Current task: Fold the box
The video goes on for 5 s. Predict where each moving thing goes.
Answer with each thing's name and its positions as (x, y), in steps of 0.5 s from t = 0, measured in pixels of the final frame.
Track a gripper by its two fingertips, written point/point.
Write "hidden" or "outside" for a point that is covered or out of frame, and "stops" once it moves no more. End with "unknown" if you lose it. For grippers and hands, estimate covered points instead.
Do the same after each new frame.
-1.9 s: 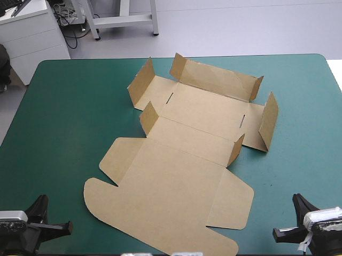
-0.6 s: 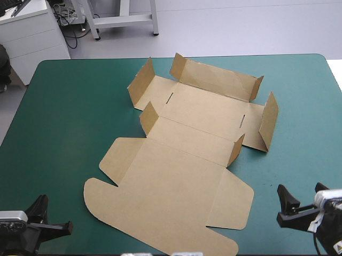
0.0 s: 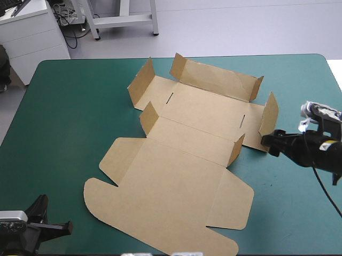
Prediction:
brown cardboard box: (182, 155) (182, 155) (182, 155) (182, 155) (187, 156) (196, 157) (188, 166) (185, 170) stops
left gripper: (41, 195)/(46, 195) (41, 195)/(46, 195) (41, 195)/(46, 195) (41, 195)/(46, 195) (41, 195)/(46, 195) (41, 195)/(46, 195) (41, 195)/(46, 195) (41, 195)/(46, 195) (41, 195)/(46, 195) (38, 196)/(48, 195) (27, 191)/(57, 188)
right gripper: (262, 140)/(272, 154) (242, 135)/(268, 148) (227, 145)/(250, 157) (237, 152)/(244, 154) (238, 142)/(241, 143) (227, 117)/(229, 117) (190, 117)/(190, 115) (176, 117)/(181, 107) (190, 111)/(204, 100) (214, 117)/(237, 109) (248, 160)/(273, 150)

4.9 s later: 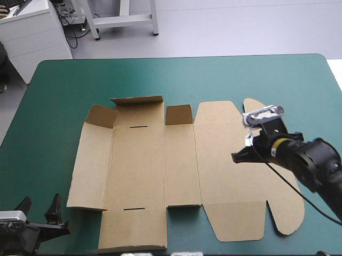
brown cardboard box: (185, 171) (185, 171) (185, 171) (185, 171) (185, 171) (186, 170) (187, 168) (183, 167) (182, 168) (186, 173) (189, 177)
left gripper: (28, 197)/(58, 194) (22, 173)/(55, 170) (32, 157)/(60, 159) (61, 168)/(68, 173) (90, 178)/(79, 186) (105, 181)/(95, 188) (103, 172)/(102, 174) (118, 133)/(118, 135) (132, 111)/(132, 113) (142, 113)/(143, 116) (153, 115)/(153, 118)
right gripper: (239, 154)/(261, 145) (278, 178)/(311, 170) (287, 193)/(291, 192) (285, 194)/(288, 193) (282, 195)/(286, 194) (281, 197)/(285, 196) (281, 201)/(285, 199) (279, 203)/(283, 201) (278, 203)/(282, 202) (276, 202)/(280, 201) (275, 201)/(279, 200)

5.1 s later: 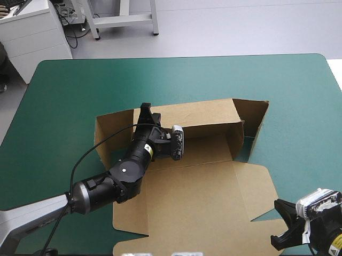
brown cardboard box: (190, 178) (190, 178) (190, 178) (190, 178) (190, 178) (190, 178) (189, 179) (188, 180) (188, 180) (186, 180) (179, 180)
right gripper: (275, 201)/(278, 199) (269, 197)/(283, 192) (257, 145)/(266, 137) (257, 101)/(263, 96) (261, 90)/(266, 88) (257, 100)/(263, 99) (254, 115)/(258, 116) (239, 139)/(240, 143) (227, 141)/(231, 144) (224, 136)/(235, 133) (221, 133)/(225, 131)

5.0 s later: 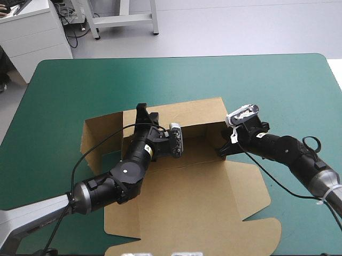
brown cardboard box: (179, 180) (179, 180) (189, 171) (187, 167) (187, 167) (187, 167) (185, 168) (182, 167) (186, 177) (190, 182) (191, 180)
left gripper: (153, 114)/(153, 118) (162, 106)/(161, 128) (173, 113)/(170, 135) (177, 122)/(174, 143) (168, 128)/(167, 138) (120, 81)/(119, 88) (70, 93)/(73, 108) (44, 103)/(48, 122) stops
right gripper: (221, 133)/(225, 131) (221, 132)/(225, 131) (226, 121)/(230, 119) (223, 115)/(227, 113) (223, 115)/(227, 113) (223, 115)/(227, 113) (221, 115)/(225, 114) (228, 115)/(231, 114) (237, 127)/(240, 127) (234, 128)/(237, 128) (227, 123)/(234, 122)

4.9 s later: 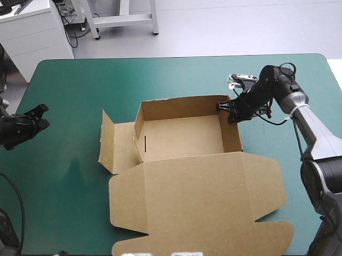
brown cardboard box: (191, 179) (191, 182) (191, 182) (191, 182) (191, 182) (194, 179) (197, 176) (198, 160) (196, 149) (192, 145) (200, 146)
left gripper: (45, 105)/(49, 124) (44, 106)/(47, 124) (44, 106)/(47, 124) (45, 106)/(48, 125) (46, 107)/(50, 126) (48, 108)/(50, 126) (50, 109)/(51, 126) (51, 112)/(53, 127) (63, 115)/(64, 126) (89, 118)/(89, 124) (122, 111)/(122, 115)
right gripper: (229, 123)/(232, 122) (222, 122)/(240, 123) (217, 116)/(243, 114) (220, 125)/(250, 121) (220, 136)/(249, 132) (226, 132)/(242, 129) (232, 127)/(235, 126) (247, 109)/(251, 108) (255, 98)/(259, 97) (252, 95)/(256, 95) (243, 92)/(248, 91)

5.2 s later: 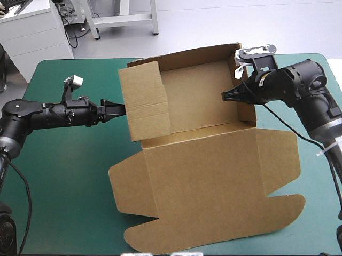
brown cardboard box: (203, 147) (207, 148) (203, 148) (194, 149) (193, 150) (195, 150) (196, 153) (193, 163) (188, 172) stops
left gripper: (131, 108)/(131, 111) (146, 108)/(146, 113) (148, 104)/(148, 109) (147, 105)/(147, 109) (140, 101)/(133, 110) (139, 103)/(134, 108) (139, 106)/(135, 107) (141, 114)/(138, 114) (141, 122)/(137, 122) (143, 126)/(134, 125) (143, 120)/(120, 119)
right gripper: (242, 92)/(246, 91) (244, 92)/(248, 91) (242, 91)/(246, 91) (234, 92)/(238, 92) (231, 93)/(236, 93) (235, 93)/(240, 93) (238, 96)/(243, 95) (236, 110)/(240, 110) (229, 124)/(233, 123) (223, 130)/(235, 129) (216, 126)/(242, 125)

